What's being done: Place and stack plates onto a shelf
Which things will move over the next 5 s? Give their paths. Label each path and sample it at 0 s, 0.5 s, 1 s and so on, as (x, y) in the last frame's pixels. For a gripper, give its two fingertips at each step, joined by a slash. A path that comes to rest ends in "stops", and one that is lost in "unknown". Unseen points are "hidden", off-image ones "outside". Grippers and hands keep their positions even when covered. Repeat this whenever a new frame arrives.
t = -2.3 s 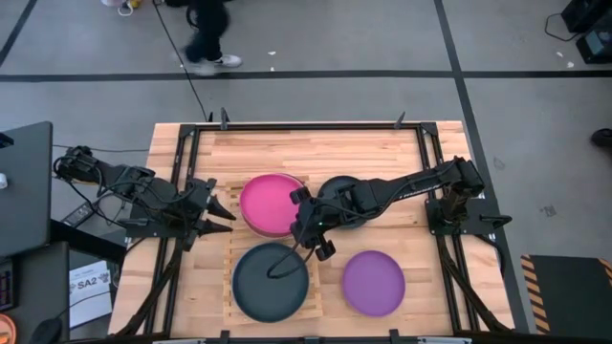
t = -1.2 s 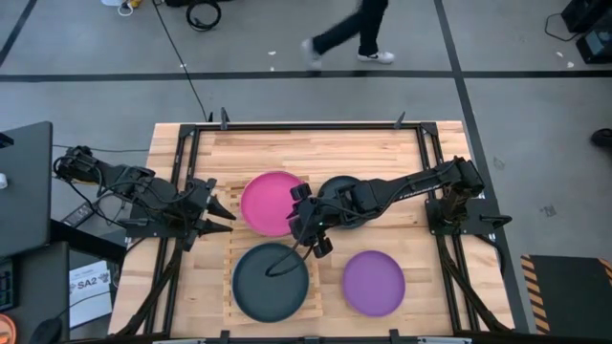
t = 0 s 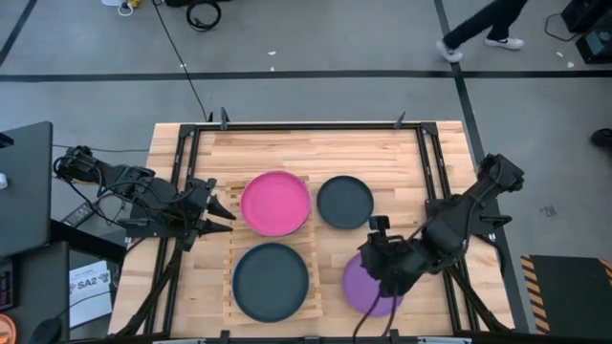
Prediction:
purple plate: (373, 283) (373, 283) (373, 283) (373, 283) (371, 285) (372, 284) (376, 281) (378, 275) (363, 245) (336, 198) (310, 156)
robot's left gripper: (235, 220)/(232, 229) (235, 220)/(232, 229) (235, 220)/(232, 229) (235, 220)/(232, 229) (235, 220)/(232, 229) (235, 220)/(232, 229) (235, 220)/(232, 229) (238, 219)/(235, 229) (257, 207)/(256, 217) (266, 183)/(268, 192) (266, 155)/(270, 163)
robot's right gripper: (361, 264)/(359, 249) (365, 263)/(363, 251) (360, 261)/(357, 249) (363, 259)/(361, 248) (362, 255)/(362, 253) (363, 256)/(363, 256) (369, 251)/(369, 251) (370, 243)/(370, 243) (368, 216)/(368, 215) (350, 164)/(350, 164) (334, 122)/(334, 122)

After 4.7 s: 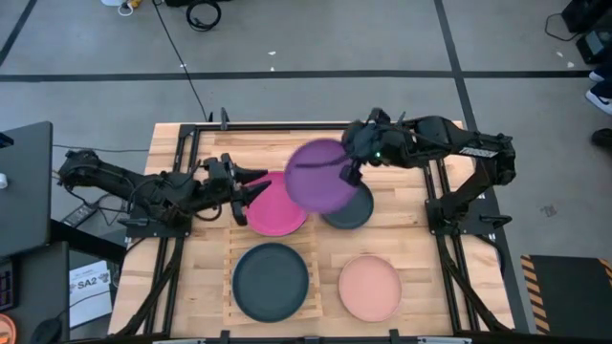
purple plate: (322, 176) (301, 143) (295, 139) (292, 138) (290, 141) (289, 144) (292, 155) (290, 198) (278, 244) (262, 280) (265, 292)
robot's left gripper: (268, 172)/(271, 181) (265, 147)/(269, 154) (262, 136)/(267, 142) (260, 131)/(261, 132) (258, 129)/(259, 130) (258, 130)/(259, 130) (260, 132)/(260, 132) (273, 168)/(273, 168) (269, 216)/(269, 216) (258, 247)/(258, 248) (256, 252)/(256, 252)
robot's right gripper: (342, 144)/(342, 144) (331, 117)/(331, 117) (325, 116)/(326, 116) (323, 118)/(324, 117) (315, 127)/(318, 123) (310, 144)/(314, 131) (333, 141)/(336, 128) (359, 157)/(361, 144) (351, 179)/(353, 166) (357, 195)/(358, 184) (357, 199)/(358, 189)

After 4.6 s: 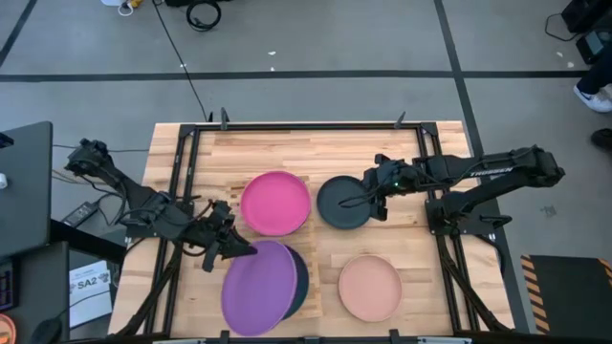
purple plate: (259, 288) (266, 293) (273, 299) (272, 288) (271, 283) stops
robot's left gripper: (257, 250)/(256, 251) (258, 255)/(258, 255) (264, 267)/(264, 267) (258, 253)/(258, 253) (255, 250)/(255, 251) (256, 247)/(257, 249) (254, 245)/(259, 252) (250, 241)/(254, 248) (241, 226)/(242, 235) (243, 210)/(244, 220) (246, 186)/(247, 196)

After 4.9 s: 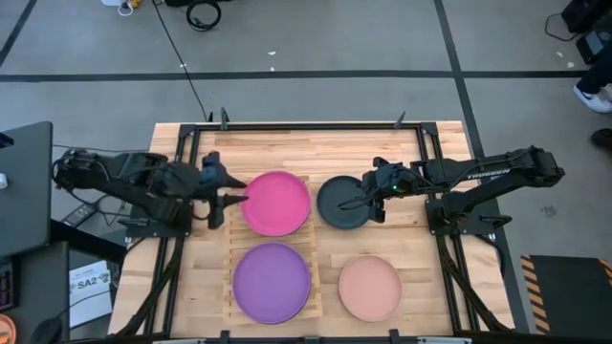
dark teal plate: (345, 202) (345, 202) (345, 202) (345, 202) (345, 202) (345, 201) (344, 199) (350, 195) (358, 195) (362, 186) (360, 176)
robot's right gripper: (355, 198)/(356, 188) (355, 201)/(356, 191) (355, 221)/(354, 210) (355, 235)/(354, 224) (355, 232)/(354, 222) (355, 228)/(355, 218) (356, 226)/(355, 222) (355, 223)/(355, 222) (361, 220)/(361, 219) (367, 212)/(367, 211) (368, 201)/(368, 201)

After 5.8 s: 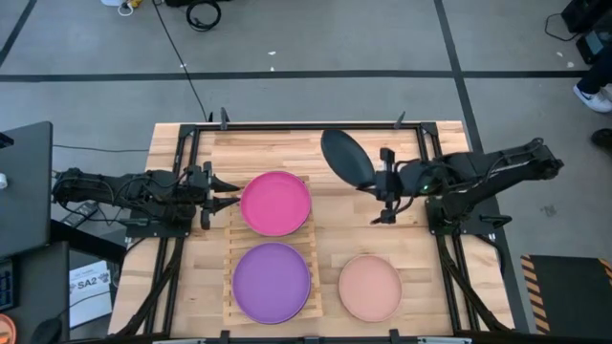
dark teal plate: (348, 159) (324, 171) (300, 183) (281, 193) (279, 195) (277, 197) stops
robot's left gripper: (240, 189)/(240, 198) (240, 189)/(240, 198) (240, 191)/(240, 200) (240, 202)/(238, 211) (234, 217)/(229, 226) (230, 225)/(224, 233) stops
robot's right gripper: (357, 189)/(357, 188) (334, 191)/(334, 190) (311, 221)/(310, 220) (305, 221)/(304, 220) (304, 223)/(304, 222) (303, 221)/(303, 220) (300, 223)/(300, 222) (301, 221)/(299, 219) (299, 222)/(296, 217) (300, 223)/(294, 213) (291, 217)/(287, 205)

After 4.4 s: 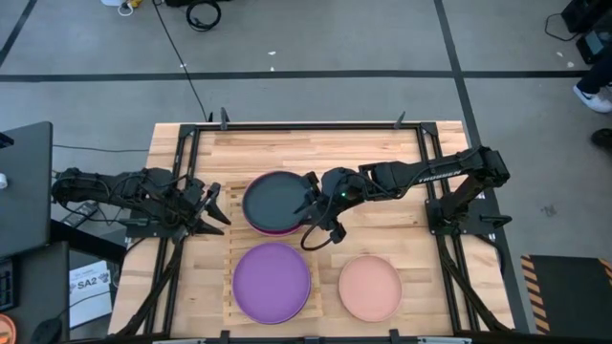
pale pink plate: (370, 288) (370, 288) (370, 288) (370, 288) (370, 288) (370, 288) (370, 288) (371, 288) (371, 288) (373, 291) (372, 267)
robot's right gripper: (300, 224)/(295, 215) (291, 216)/(287, 204) (294, 225)/(289, 213) (330, 263)/(325, 250) (364, 277)/(360, 264) (370, 268)/(368, 256) (375, 261)/(374, 251) (375, 264)/(374, 254) (374, 262)/(374, 257) (374, 262)/(374, 262) (378, 244)/(378, 244)

